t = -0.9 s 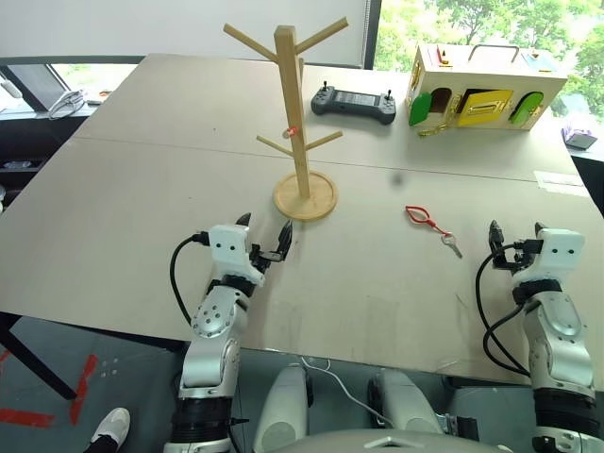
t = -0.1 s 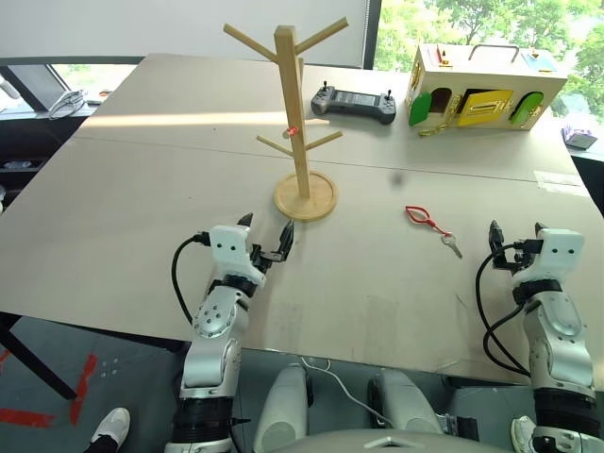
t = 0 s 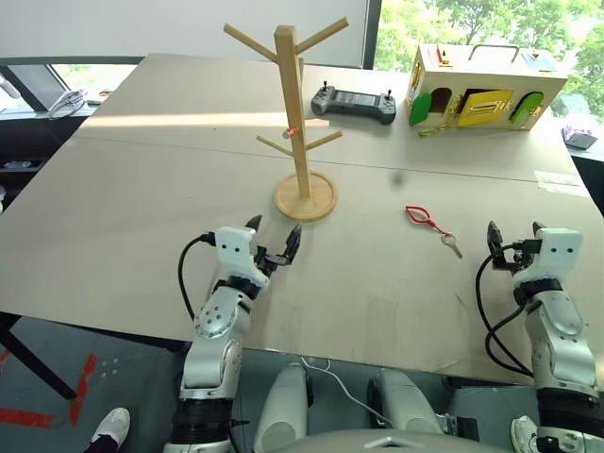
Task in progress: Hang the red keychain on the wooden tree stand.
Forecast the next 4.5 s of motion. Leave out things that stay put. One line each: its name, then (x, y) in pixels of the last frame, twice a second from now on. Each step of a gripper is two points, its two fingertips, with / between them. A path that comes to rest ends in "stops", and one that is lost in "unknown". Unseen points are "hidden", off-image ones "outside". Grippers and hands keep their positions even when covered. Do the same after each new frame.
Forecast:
red keychain with key: (433, 228) (433, 228) (430, 227) (428, 226) (421, 218) (391, 168) (353, 145) (315, 151) (290, 156) (284, 160)
left gripper: (261, 215)/(300, 224) (315, 237)/(341, 269) (339, 240)/(360, 282) (336, 242)/(359, 282) (307, 206)/(339, 236) (250, 158)/(285, 191) (225, 140)/(259, 175) (218, 137)/(252, 171) stops
right gripper: (491, 221)/(534, 222) (438, 230)/(468, 216) (414, 230)/(438, 214) (417, 223)/(426, 216) (417, 216)/(422, 211) (389, 163)/(395, 158) (354, 140)/(360, 133) (318, 147)/(322, 139) (298, 150)/(307, 138) (309, 137)/(344, 99)

